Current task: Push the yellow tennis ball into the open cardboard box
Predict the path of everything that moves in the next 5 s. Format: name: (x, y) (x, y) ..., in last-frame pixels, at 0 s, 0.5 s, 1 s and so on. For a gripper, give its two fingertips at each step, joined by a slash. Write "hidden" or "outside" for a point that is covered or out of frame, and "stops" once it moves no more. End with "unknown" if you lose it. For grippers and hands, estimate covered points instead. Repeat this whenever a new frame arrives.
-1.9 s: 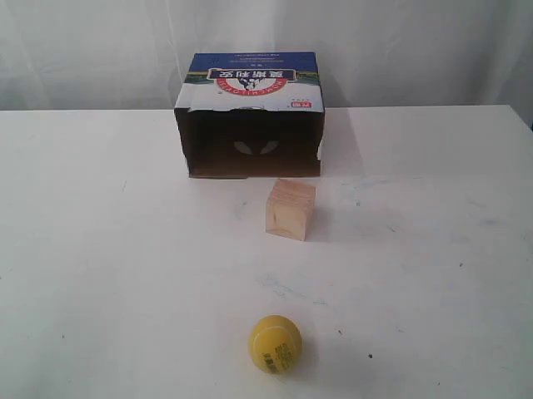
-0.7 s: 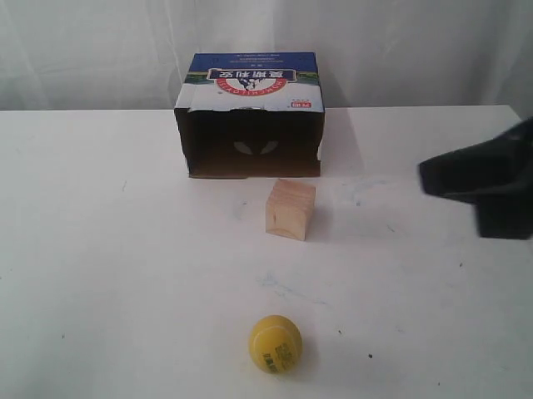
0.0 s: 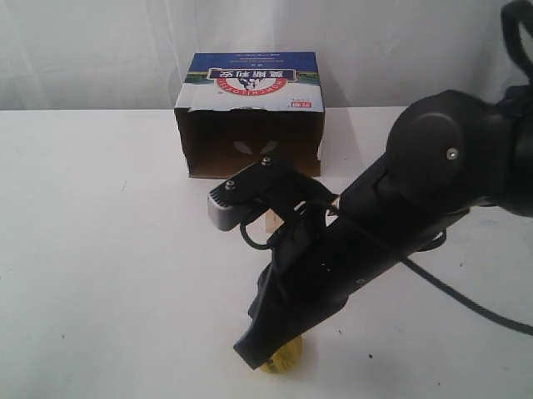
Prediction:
yellow tennis ball: (276, 344) (276, 344) (276, 344) (276, 344) (276, 344) (264, 332) (263, 314) (258, 311) (241, 300) (221, 284) (209, 268)
robot's right gripper: (256, 322)/(256, 322) (255, 341)/(255, 341) (266, 334)/(266, 334) (269, 345)/(269, 345) (274, 349)/(274, 349) (238, 305)/(238, 305) (235, 263)/(235, 263) (260, 297)/(260, 297) (207, 258)/(207, 258) (197, 254)/(197, 253) (191, 267)/(191, 267)

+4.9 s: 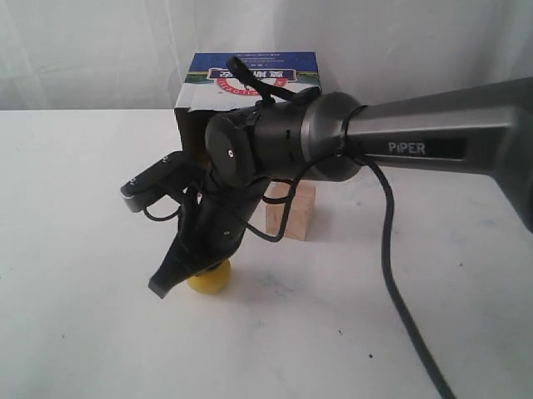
yellow tennis ball: (208, 271) (212, 255) (216, 239) hidden hidden hidden (219, 153) (241, 138) (219, 129) (231, 121) (250, 118)
robot's right gripper: (196, 273)/(196, 273) (187, 252)/(187, 252) (194, 193)/(194, 193) (211, 233)/(211, 233) (202, 154)/(202, 154) (183, 171)/(183, 171) (205, 156)/(205, 156) (317, 130)/(318, 130) (529, 250)/(529, 250) outside outside

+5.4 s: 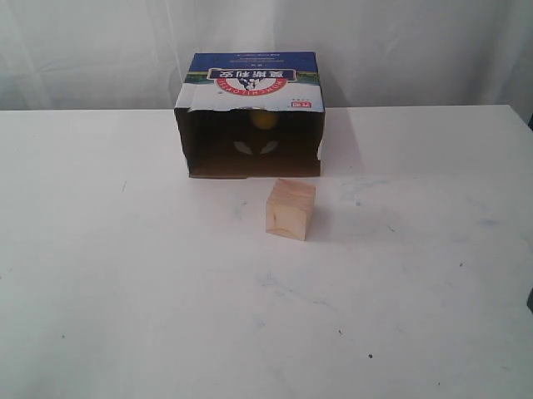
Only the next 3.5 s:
yellow tennis ball: (265, 116) (258, 117) (252, 117) (245, 117) (226, 123) (218, 129) (227, 132) (234, 136)

